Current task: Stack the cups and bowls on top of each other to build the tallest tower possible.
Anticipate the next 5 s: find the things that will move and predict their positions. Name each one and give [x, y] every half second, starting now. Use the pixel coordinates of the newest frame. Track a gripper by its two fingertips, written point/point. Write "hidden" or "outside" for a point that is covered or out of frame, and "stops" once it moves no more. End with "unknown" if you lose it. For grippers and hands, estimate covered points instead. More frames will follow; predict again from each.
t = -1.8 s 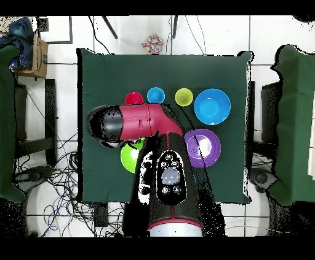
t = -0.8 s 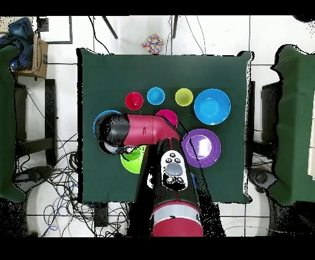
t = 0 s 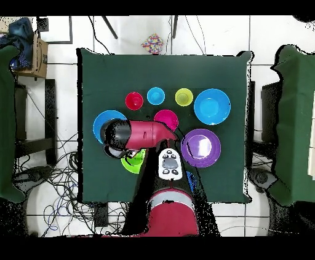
gripper: [129, 151]/[129, 151] [133, 152]/[133, 152] [139, 148]/[139, 148] [142, 149]/[142, 149] [142, 149]/[142, 149] [142, 147]/[142, 147] [138, 146]/[138, 146] [131, 147]/[131, 147] [126, 148]/[126, 148] stops

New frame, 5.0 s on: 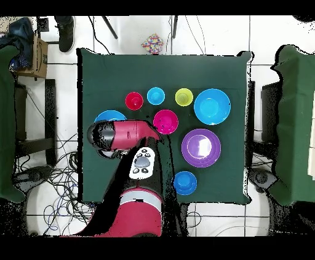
gripper: [128, 149]/[128, 149] [130, 148]/[130, 148] [131, 151]/[131, 151] [133, 158]/[133, 158] [133, 161]/[133, 161] [132, 157]/[132, 157] [132, 157]/[132, 157] [135, 158]/[135, 158] [138, 159]/[138, 159] stops

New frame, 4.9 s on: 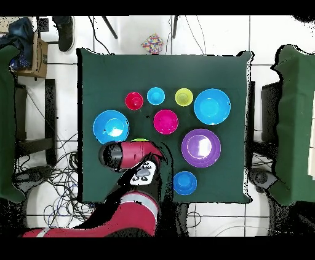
gripper: [137, 158]/[137, 158] [137, 156]/[137, 156] [137, 155]/[137, 155] [136, 152]/[136, 152] [134, 152]/[134, 152] [134, 152]/[134, 152] [134, 152]/[134, 152] [130, 150]/[138, 155] stops

